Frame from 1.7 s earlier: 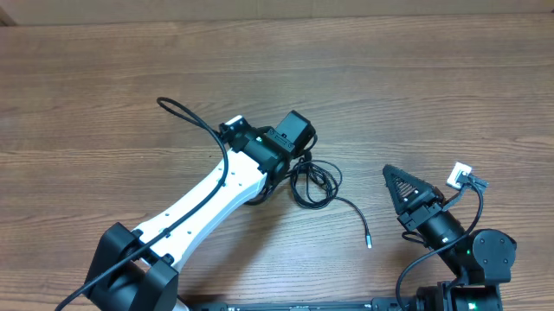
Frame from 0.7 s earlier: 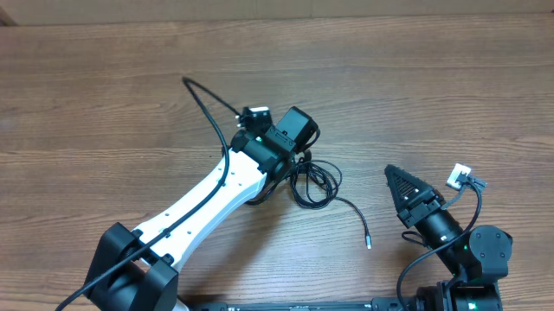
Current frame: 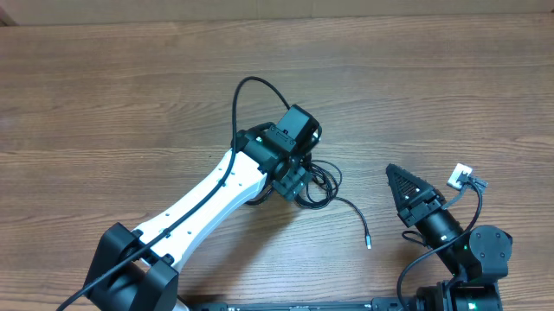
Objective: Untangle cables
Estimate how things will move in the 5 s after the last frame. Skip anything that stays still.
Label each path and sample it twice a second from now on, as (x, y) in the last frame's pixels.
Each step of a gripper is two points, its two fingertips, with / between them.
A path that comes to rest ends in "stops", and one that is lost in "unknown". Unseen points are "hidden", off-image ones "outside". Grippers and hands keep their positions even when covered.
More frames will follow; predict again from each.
tangled black cables: (312, 183) (312, 183) (312, 183) (313, 184) (316, 177) (319, 170) (327, 161) (343, 156) (352, 154) (362, 149) (378, 154)
robot's left gripper: (266, 155)/(294, 182) (271, 171)/(292, 205) (275, 177)/(290, 202) (279, 185)/(285, 196) (282, 190)/(282, 190) (295, 156)/(296, 157) (289, 155)/(289, 155) (304, 148)/(304, 149) (313, 144)/(313, 145) (323, 138)/(323, 139) (349, 158)/(349, 158)
robot's right gripper: (389, 168)/(389, 168) (389, 168)/(389, 168) (388, 168)/(389, 168) (389, 168)/(389, 168) (389, 168)/(389, 168) (388, 168)/(388, 168) (377, 176)/(377, 176) (367, 188)/(367, 188) stops

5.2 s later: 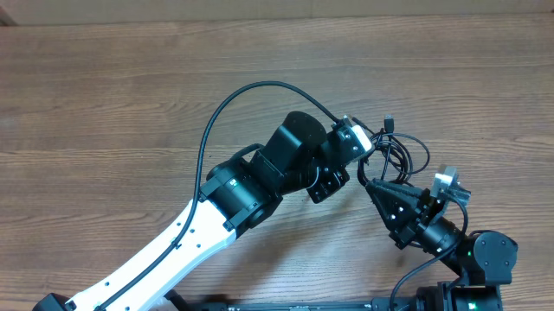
tangled black cables: (384, 159) (390, 163) (390, 164) (365, 143) (365, 141) (380, 157) (380, 159) (375, 157) (333, 152) (290, 137) (299, 130)
robot's left gripper: (349, 157)/(349, 157) (354, 164)/(355, 164) (354, 163)/(354, 164) (336, 144)/(336, 144) (334, 143)/(334, 143) (346, 161)/(347, 162) (353, 168)/(353, 168) (338, 153)/(338, 153) (283, 133)/(283, 133) (276, 131)/(276, 131) (287, 129)/(287, 129)
robot's right gripper: (369, 184)/(371, 181) (373, 179)/(374, 179) (374, 179)/(374, 179) (371, 182)/(371, 182) (365, 186)/(383, 171) (366, 185)/(385, 172) (380, 176)/(380, 176) (376, 176)/(376, 176) (370, 184)/(370, 184) (361, 198)/(377, 172) (358, 200)/(379, 169)

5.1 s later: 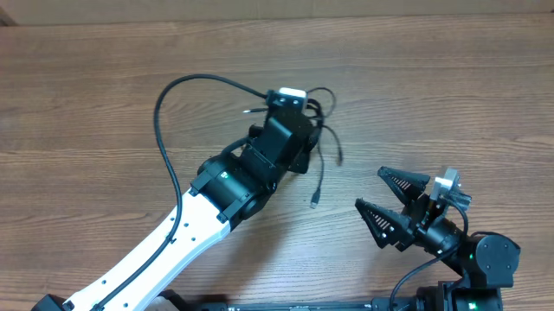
tangled black cables: (308, 130) (340, 151) (354, 162) (354, 163) (352, 166) (351, 170) (355, 169) (360, 166) (366, 166) (368, 169) (356, 165)
robot's left gripper: (296, 130)/(296, 130) (321, 144)/(321, 145) (331, 153)/(332, 153) (332, 153)/(332, 153) (332, 153)/(332, 153) (332, 156)/(332, 157) (333, 154)/(334, 154) (339, 148)/(339, 149) (346, 157)/(346, 158) (347, 159)/(347, 159) (316, 141)/(316, 141)
robot's right gripper: (358, 199)/(380, 169) (373, 175)/(398, 168) (378, 171)/(403, 167) (378, 171)/(403, 167) (379, 170)/(404, 168) (379, 170)/(404, 168) (379, 170)/(405, 169) (384, 169)/(407, 171) (387, 168)/(402, 167) (394, 168)/(395, 168) (394, 168)/(394, 168)

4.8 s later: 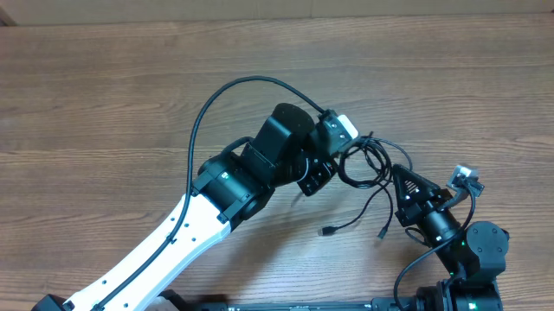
tangled black cables: (364, 168) (343, 161) (330, 151) (312, 146) (250, 133) (270, 119) (320, 130) (349, 144) (368, 152) (375, 163) (373, 171)
robot's left gripper: (336, 150)/(337, 151) (278, 127)/(279, 127) (255, 117)/(255, 117) (229, 108)/(230, 108) (203, 102)/(203, 102) (264, 113)/(264, 114) (310, 120)/(310, 120) (329, 132)/(329, 132) (357, 141)/(357, 141) (362, 152)/(363, 152) (362, 159)/(362, 159)
robot's right gripper: (394, 168)/(394, 168) (392, 169)/(392, 169) (390, 171)/(390, 171) (391, 174)/(391, 174) (393, 164)/(393, 164) (391, 167)/(399, 175) (393, 165)/(401, 176) (393, 165)/(401, 176) (395, 166)/(403, 178) (399, 165)/(407, 177) (406, 166)/(410, 174)

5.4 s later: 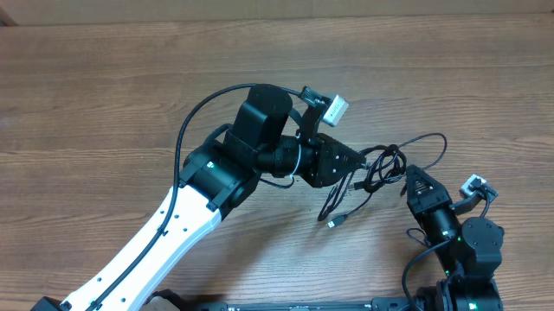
tangled black cables: (375, 170) (375, 173) (369, 171) (362, 170) (355, 172) (354, 178) (349, 176) (336, 170) (351, 167) (361, 161) (368, 156)
robot's left gripper: (363, 161)/(363, 161) (364, 164)/(364, 164) (362, 162)/(362, 162) (322, 150)/(322, 150) (306, 151)/(306, 151) (319, 163)/(319, 163) (317, 160)/(317, 161) (311, 155)/(311, 156) (334, 154)/(334, 154) (347, 155)/(347, 155) (354, 143)/(355, 143)
robot's right gripper: (409, 170)/(409, 170) (408, 169)/(411, 174) (410, 170)/(410, 170) (398, 163)/(398, 163) (393, 162)/(393, 162) (392, 163)/(392, 163) (392, 165)/(392, 165) (406, 163)/(416, 185) (406, 162)/(417, 184) (404, 163)/(414, 184) (401, 163)/(412, 183)

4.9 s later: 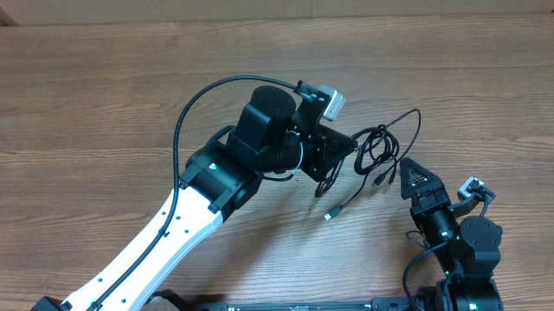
tangled black cables: (369, 156) (364, 155) (361, 157) (370, 156) (383, 171) (392, 179) (393, 176) (395, 174) (395, 172) stops
robot's left gripper: (354, 144)/(354, 144) (354, 139)/(354, 139) (355, 134)/(356, 134) (371, 138)/(371, 138) (389, 159)/(389, 159) (404, 182)/(404, 182) (404, 187)/(404, 187) (402, 185)/(402, 185) (361, 178)/(389, 178) (322, 166)/(370, 173) (329, 164)/(357, 183)
robot's right gripper: (402, 163)/(412, 183) (397, 162)/(406, 180) (394, 164)/(395, 183) (393, 164)/(393, 184) (397, 165)/(401, 180) (399, 165)/(407, 179) (401, 168)/(406, 176) (404, 172)/(404, 172) (404, 172)/(404, 172) (404, 172)/(404, 172) (408, 176)/(408, 177)

